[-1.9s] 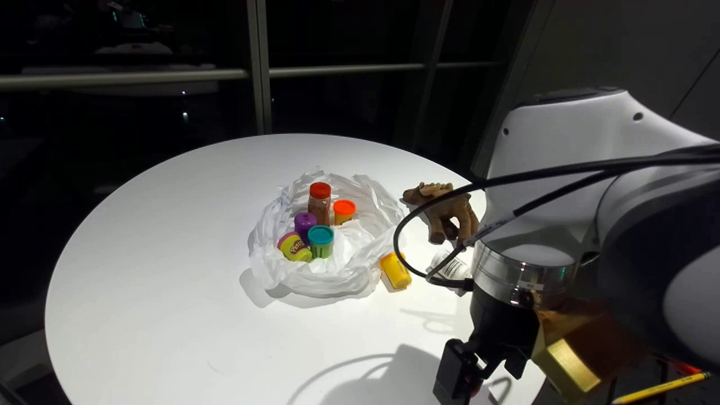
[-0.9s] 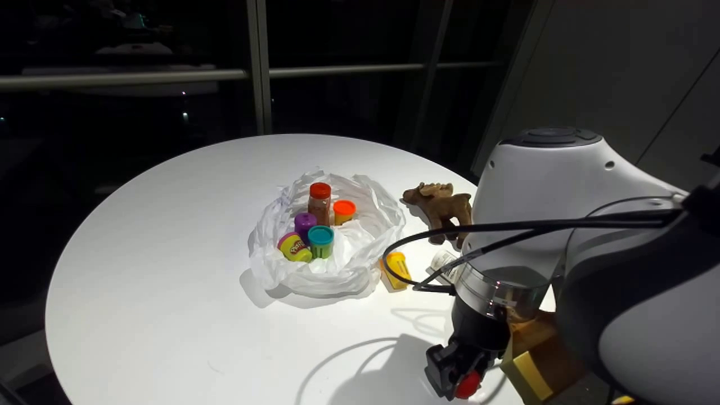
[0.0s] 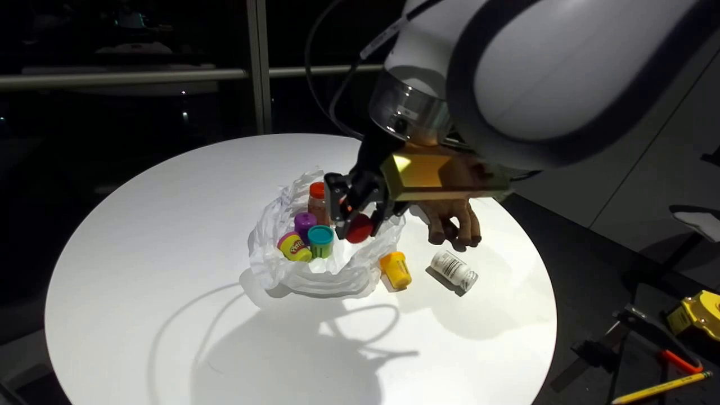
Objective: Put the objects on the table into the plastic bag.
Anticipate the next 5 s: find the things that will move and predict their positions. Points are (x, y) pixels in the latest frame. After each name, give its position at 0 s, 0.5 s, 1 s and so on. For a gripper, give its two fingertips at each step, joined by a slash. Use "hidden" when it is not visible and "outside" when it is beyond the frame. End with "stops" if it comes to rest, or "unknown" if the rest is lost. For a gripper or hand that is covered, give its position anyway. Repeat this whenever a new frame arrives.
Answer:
red toy strawberry: (358, 228) (335, 228) (317, 231) (324, 249) (329, 265) (332, 275) stops
gripper: (367, 232)/(340, 235) (333, 249)/(308, 253) (327, 226)/(304, 228) (323, 218)/(300, 220) (328, 204)/(284, 205) (340, 191)/(294, 189) (410, 228)/(362, 232) (442, 270)/(396, 286) (437, 275)/(396, 293) (425, 263)/(385, 278) (413, 269)/(390, 278)

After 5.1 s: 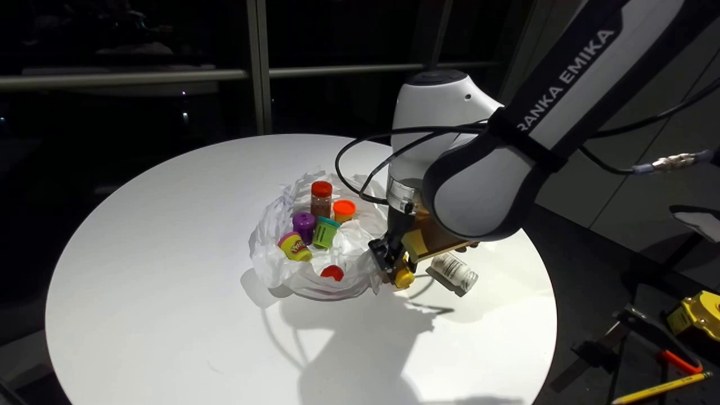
yellow play-doh tub: (398, 270) (411, 264) (384, 243) (355, 222) hidden hidden hidden hidden (357, 232) (347, 237) (336, 236)
gripper: (410, 271)/(392, 278) (419, 267)/(402, 273) (405, 205)/(384, 208) (363, 217)/(344, 222) (353, 213)/(336, 217) (353, 207)/(337, 211) (350, 209)/(333, 212) (354, 215)/(337, 219) (367, 223)/(349, 228) (357, 233)/(339, 237) (346, 227)/(329, 230)

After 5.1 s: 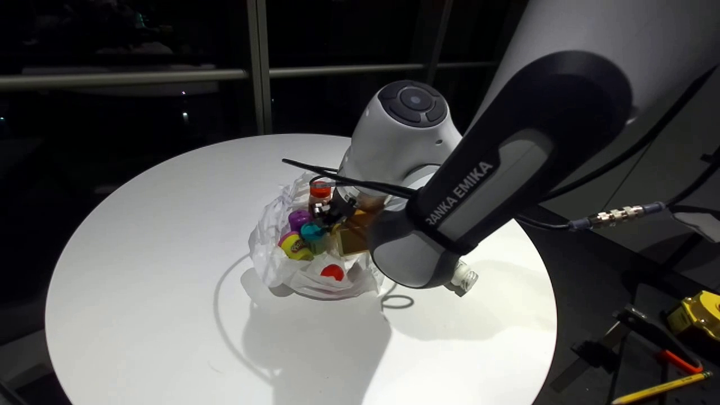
white pill bottle: (453, 270) (453, 270) (453, 270) (453, 270) (453, 270) (453, 270) (455, 272) (451, 260) (444, 237) (396, 216) (360, 229)
gripper: (346, 226)/(328, 229) (355, 204)/(316, 209) (396, 207)/(352, 210) (456, 233)/(416, 248) (486, 248)/(456, 272) (490, 264)/(462, 291) (481, 270)/(454, 295) (468, 270)/(452, 283) (458, 242)/(441, 253) (409, 216)/(385, 222) (368, 234)/(344, 235)

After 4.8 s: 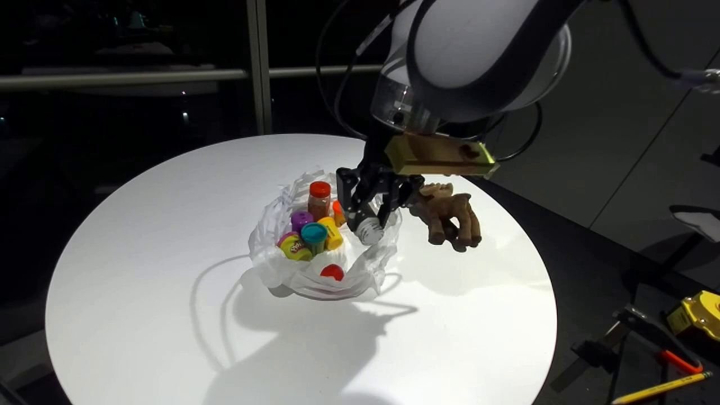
white pill bottle: (363, 224) (355, 237) stops
brown plush moose: (444, 213) (444, 213) (444, 213) (444, 213) (444, 213) (444, 212) (444, 211) (444, 201) (429, 136) (362, 121) (319, 169)
gripper: (377, 226)/(352, 229) (366, 241)/(344, 242) (379, 219)/(343, 218) (415, 153)/(376, 152) (464, 175)/(428, 182) (486, 194)/(452, 207) (477, 203)/(454, 213) (462, 198)/(456, 200) (455, 128)/(451, 129) (393, 98)/(387, 98) (349, 164)/(343, 163)

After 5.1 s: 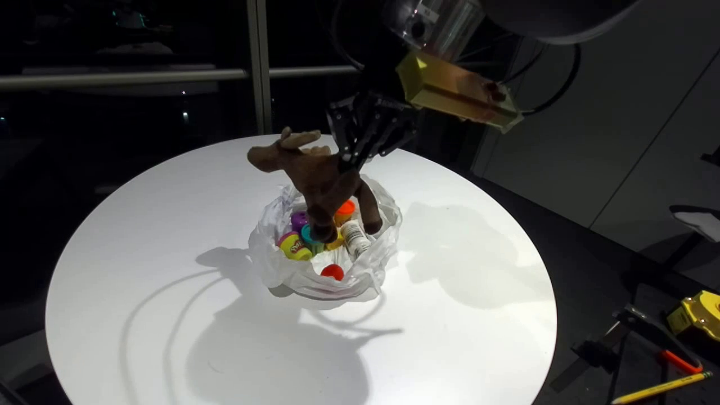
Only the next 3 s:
brown plush moose: (318, 180) (319, 198) (322, 211) (325, 216) stops
gripper: (349, 172)/(343, 172) (345, 190)/(339, 190) (345, 206)/(340, 206) (361, 207)/(356, 207) (363, 178)/(339, 179) (424, 123)/(381, 123) (547, 125)/(498, 127)

